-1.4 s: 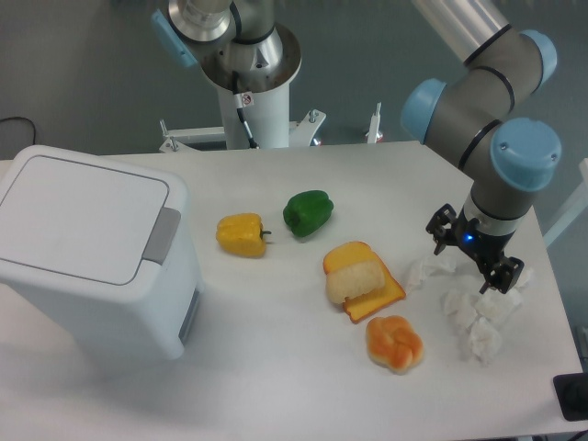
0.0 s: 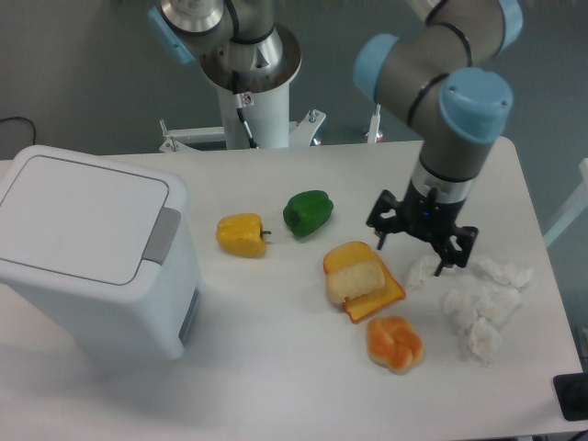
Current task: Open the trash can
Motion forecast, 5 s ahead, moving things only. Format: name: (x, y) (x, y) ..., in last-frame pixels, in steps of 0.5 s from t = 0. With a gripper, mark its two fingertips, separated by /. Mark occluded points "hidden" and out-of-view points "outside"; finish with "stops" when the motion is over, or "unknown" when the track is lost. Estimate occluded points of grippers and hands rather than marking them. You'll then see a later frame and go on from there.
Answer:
white trash can lid: (81, 219) (81, 219) (81, 219) (81, 219) (81, 219) (81, 219) (81, 219) (81, 219) (81, 219) (79, 214) (48, 193)
gripper: (440, 272)/(387, 248) (373, 264)/(317, 245) (319, 262)/(259, 249) (282, 246)/(217, 235) (243, 244)/(177, 231) (238, 246)/(172, 233) (238, 248)/(173, 236) (239, 249)/(174, 237) (240, 251)/(176, 239) stops

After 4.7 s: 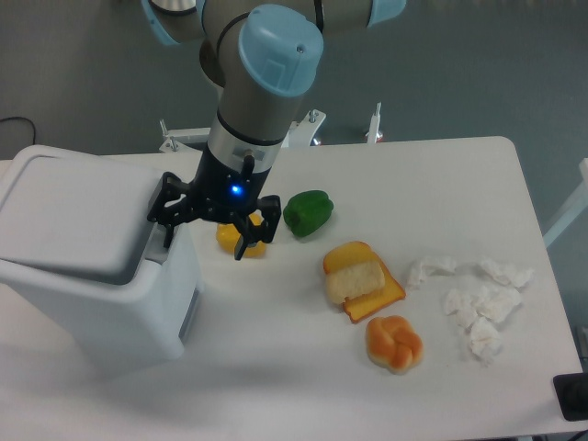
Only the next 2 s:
white trash can lid: (78, 212) (23, 178) (11, 170) stops
gripper: (240, 251)/(176, 240) (240, 253)/(176, 241) (243, 250)/(177, 237) (328, 260)/(265, 245) (391, 268)/(336, 242)

